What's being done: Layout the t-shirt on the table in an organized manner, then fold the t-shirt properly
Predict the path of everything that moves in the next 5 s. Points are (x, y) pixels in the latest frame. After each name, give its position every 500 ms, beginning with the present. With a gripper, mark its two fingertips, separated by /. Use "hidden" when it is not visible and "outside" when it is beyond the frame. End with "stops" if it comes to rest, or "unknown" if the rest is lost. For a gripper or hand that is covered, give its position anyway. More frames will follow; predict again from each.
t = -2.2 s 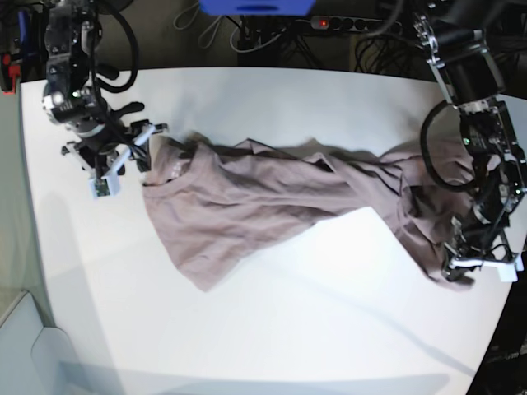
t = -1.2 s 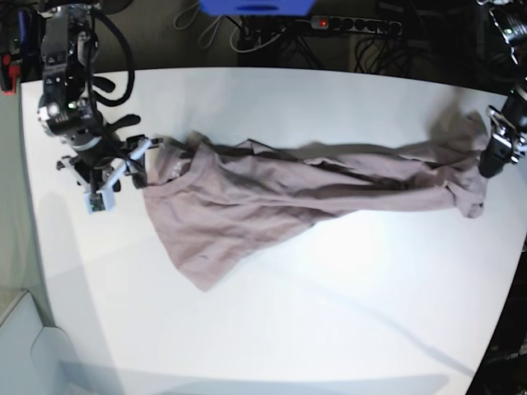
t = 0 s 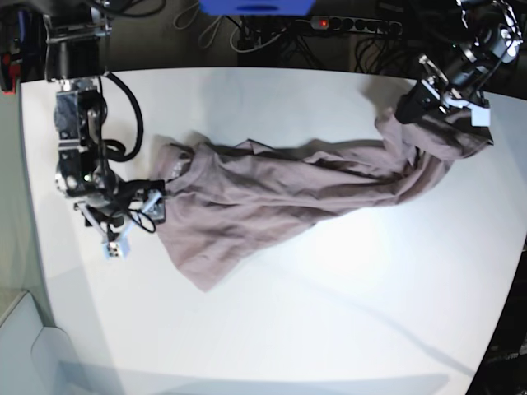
mauve t-shirt: (292, 183) (298, 188) (303, 193) (318, 210) (346, 246) (359, 267) (352, 265) stops
robot's left gripper: (403, 121)/(403, 122) (424, 127)/(424, 127) (452, 175)/(452, 175) (496, 251)/(496, 252) outside outside (508, 219)/(508, 219) (504, 196)/(504, 197) (500, 183)/(501, 184) (490, 179)/(490, 180) (514, 183)/(514, 184)
robot's right gripper: (162, 218)/(127, 221) (171, 229)/(144, 228) (150, 243)/(148, 243) (123, 338)/(121, 338) outside (44, 345)/(42, 345) (161, 256)/(137, 260) (257, 211)/(232, 215) (277, 227)/(254, 228) (279, 249)/(260, 250) (275, 295)/(273, 295)

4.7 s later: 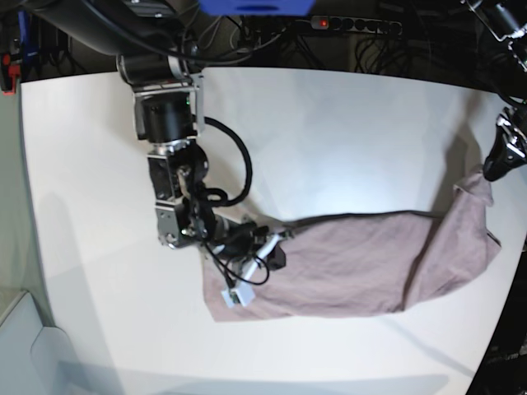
mauve t-shirt: (352, 262) (354, 261) (354, 260) (354, 259) (351, 252) (324, 262) (296, 263) (301, 258) stops
robot's left gripper: (491, 180)/(491, 180) (516, 184)/(516, 185) (512, 183)/(512, 183) (508, 176)/(508, 177) outside outside outside outside outside outside outside
robot's right gripper: (283, 265)/(281, 265) (270, 250)/(265, 251) (296, 226)/(270, 228) (270, 249)/(255, 246) (238, 335)/(237, 336) (183, 348)/(181, 349) (197, 359)/(196, 360) (203, 359)/(177, 349) (247, 251)/(219, 249) (275, 236)/(250, 232) (266, 241)/(261, 240)

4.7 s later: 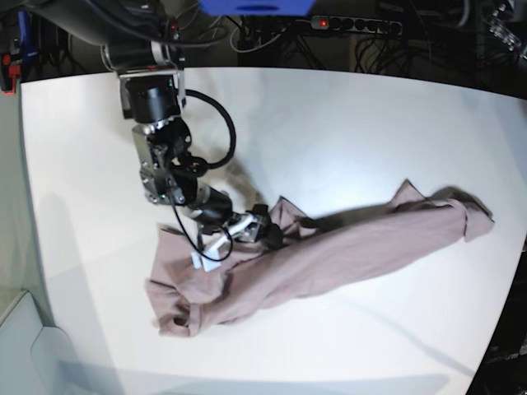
mauve t-shirt: (301, 258) (298, 255) (288, 243) (268, 217) (247, 192) (235, 176) (235, 176) (235, 176) (262, 178) (290, 180) (308, 180)
robot's left gripper: outside outside outside outside outside (491, 211)/(491, 212) (384, 231)/(386, 245) (311, 206)/(310, 206) (398, 202)/(397, 202) (435, 214)/(435, 214) (377, 194)/(377, 194)
robot's right gripper: (277, 243)/(252, 238) (265, 241)/(264, 241) (240, 217)/(239, 218) (110, 219)/(108, 219) (46, 173)/(45, 172) (49, 167)/(41, 162) (66, 169)/(48, 161) (82, 184)/(63, 178) (91, 195)/(70, 191) (143, 203)/(118, 207) (174, 263)/(142, 274)

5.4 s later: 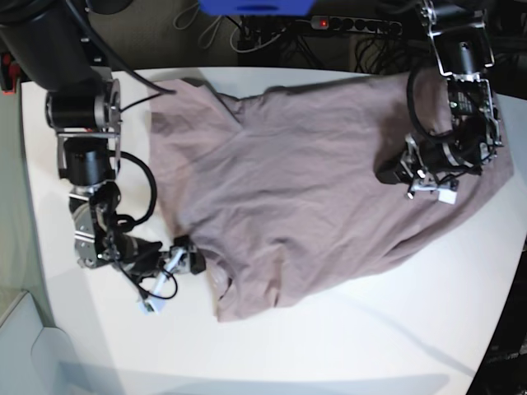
mauve t-shirt: (311, 179) (319, 170) (319, 162) (295, 161) (278, 161) stops
robot's left gripper: (383, 178)/(383, 178) (399, 182)/(399, 182) (386, 186)/(386, 186) (372, 191)/(372, 191) (378, 221)/(378, 221) (415, 235)/(411, 243) (412, 253)/(386, 266) (405, 243)/(373, 241) (428, 233)/(396, 227) (427, 232)/(398, 219) (402, 213)/(400, 211)
robot's right gripper: (203, 268)/(175, 274) (212, 223)/(195, 229) (176, 164)/(175, 165) (117, 188)/(116, 189) (112, 170)/(88, 186) (177, 185)/(150, 205) (184, 180)/(157, 199) (183, 173)/(157, 192) stops

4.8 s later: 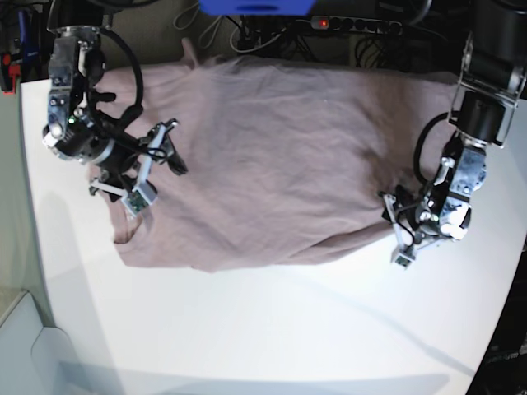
mauve t-shirt: (272, 160) (278, 160) (269, 166) (264, 168) (263, 167) (263, 167) (263, 167) (263, 167) (263, 167) (258, 161) (253, 156)
robot's left gripper: (413, 221)/(392, 210) (406, 213)/(405, 212) (357, 275)/(355, 274) (326, 164)/(325, 162) (327, 183)/(324, 180) (380, 242)/(358, 234) (374, 258)/(338, 259) (348, 243)/(317, 243) (321, 261)/(320, 261) (221, 248)/(220, 247) (193, 168)/(192, 167)
robot's right gripper: (183, 172)/(158, 191) (183, 173)/(157, 191) (181, 163)/(157, 180) (160, 170)/(136, 188) (170, 176)/(146, 194) (170, 170)/(146, 187) (171, 168)/(147, 185) (171, 167)/(147, 184) (171, 161)/(147, 178) (154, 160)/(130, 177) (106, 171)/(80, 184)

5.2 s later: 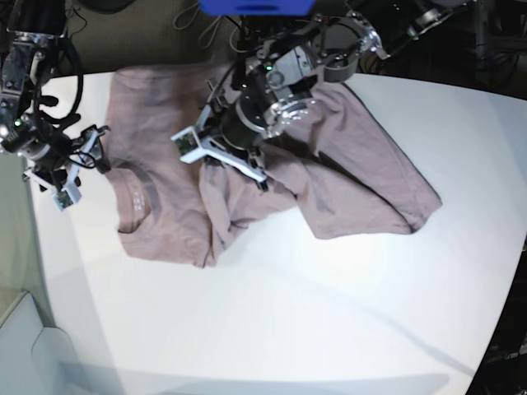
mauve t-shirt: (251, 155) (251, 155) (251, 155) (251, 155) (272, 147) (298, 138) (301, 138) (304, 140) (308, 146) (311, 153) (311, 174)
robot's left gripper: (212, 161)/(211, 159) (226, 186)/(225, 185) (269, 215)/(234, 175) (363, 226)/(324, 207) (433, 175)/(418, 171) (471, 134)/(460, 133) (440, 210)/(428, 211) (352, 238)/(329, 242) (313, 227)/(291, 231) (292, 234)/(289, 234) (294, 329)/(291, 329)
robot's right gripper: (108, 170)/(83, 183) (125, 166)/(99, 180) (126, 166)/(100, 179) (129, 166)/(104, 179) (128, 166)/(103, 179) (135, 169)/(110, 182) (171, 156)/(147, 173) stops

